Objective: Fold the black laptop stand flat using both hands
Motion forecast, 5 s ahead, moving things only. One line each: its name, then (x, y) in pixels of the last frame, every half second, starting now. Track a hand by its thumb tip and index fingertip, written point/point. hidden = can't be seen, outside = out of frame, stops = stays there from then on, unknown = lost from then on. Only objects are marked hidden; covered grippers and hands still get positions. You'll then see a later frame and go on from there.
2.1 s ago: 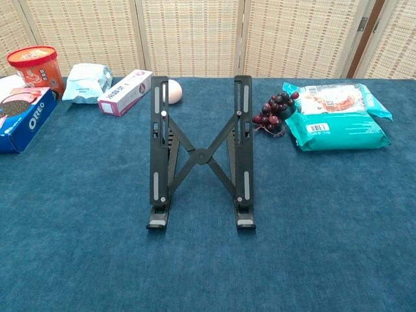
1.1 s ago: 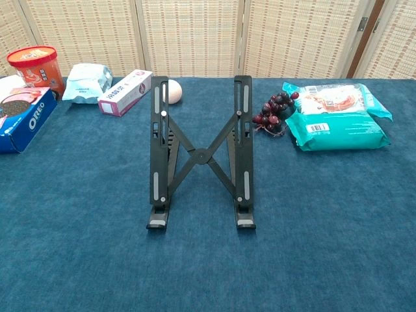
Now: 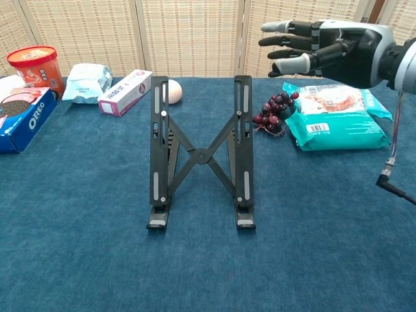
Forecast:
black folding laptop stand: (202, 154) (202, 154) (200, 154) (196, 153) (191, 158) (195, 164) (196, 165) stops
right robot hand: (274, 68)/(262, 28) (244, 71)/(238, 40) (235, 63)/(227, 38) (239, 49)/(219, 26) (255, 53)/(208, 14) (267, 85)/(214, 28) (254, 118)/(213, 60) (250, 148)/(213, 90) (251, 162)/(215, 107) (251, 172)/(216, 121) (268, 164)/(229, 105)

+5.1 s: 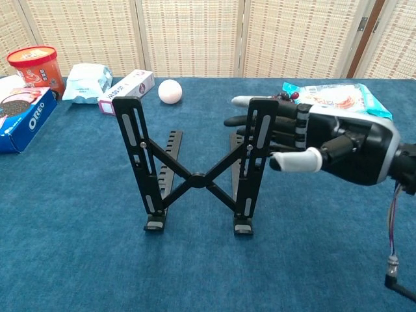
left robot hand: outside outside (5, 157)/(60, 108) (67, 157)/(124, 118) (109, 153)/(158, 119) (127, 153)/(173, 121) (132, 167)/(180, 133) (131, 164)/(178, 130) (89, 122)/(137, 88) (47, 118)/(94, 73) (28, 108)/(74, 60)
right robot hand: (272, 162)/(233, 101) (382, 64)/(318, 0) outside outside outside outside outside outside (410, 80)/(351, 0) (317, 125)/(270, 44) (250, 136)/(217, 62)

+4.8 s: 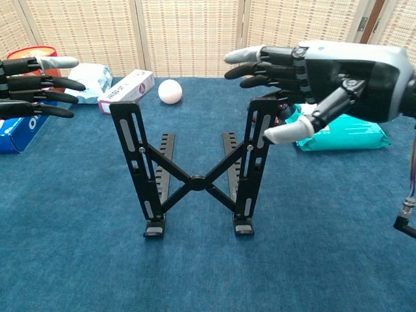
black folding laptop stand: (196, 169) (196, 168) (197, 161) (198, 175) (199, 180) (199, 180) (199, 180) (199, 180) (188, 178) (183, 177) (180, 177)
left robot hand: (31, 109)/(77, 62) (23, 106)/(70, 56) (15, 101)/(60, 51) (28, 114)/(65, 57) (58, 142)/(89, 79) (99, 159)/(126, 99) (124, 166)/(148, 108) (123, 164)/(145, 107) (123, 166)/(142, 109) (127, 171)/(145, 116) (131, 174)/(147, 119)
right robot hand: (265, 135)/(226, 59) (231, 132)/(208, 63) (210, 115)/(202, 55) (241, 83)/(233, 16) (274, 105)/(239, 21) (277, 151)/(235, 70) (268, 186)/(229, 113) (252, 194)/(210, 127) (237, 194)/(192, 131) (229, 195)/(183, 132) (226, 195)/(180, 132)

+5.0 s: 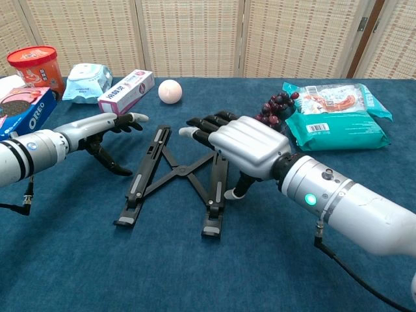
black folding laptop stand: (180, 177) (176, 175) (176, 169) (174, 164) (174, 161) (174, 165) stops
left robot hand: (131, 174)/(147, 119) (132, 174)/(146, 121) (133, 174)/(146, 122) (136, 174)/(149, 122) (138, 174)/(151, 121) (109, 153)/(120, 97) (59, 135)/(66, 75) (40, 134)/(44, 73) (32, 131)/(34, 72) (23, 131)/(26, 72) (27, 133)/(30, 74)
right robot hand: (226, 195)/(180, 132) (219, 193)/(175, 130) (214, 186)/(175, 122) (205, 180)/(168, 116) (200, 174)/(164, 109) (216, 166)/(168, 103) (228, 174)/(157, 133) (220, 171)/(151, 143) (204, 179)/(136, 156) (197, 178)/(129, 157) (198, 181)/(131, 162)

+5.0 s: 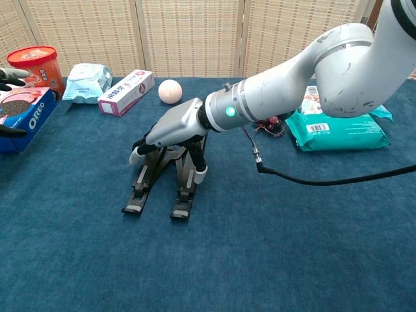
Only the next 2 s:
left robot hand: (27, 133)/(30, 74) (24, 134)/(26, 75) (23, 133)/(25, 74) (23, 132)/(26, 73) (12, 131)/(19, 67)
right robot hand: (198, 181)/(131, 162) (195, 184)/(131, 164) (182, 182)/(121, 160) (177, 174)/(119, 147) (213, 135)/(162, 93)

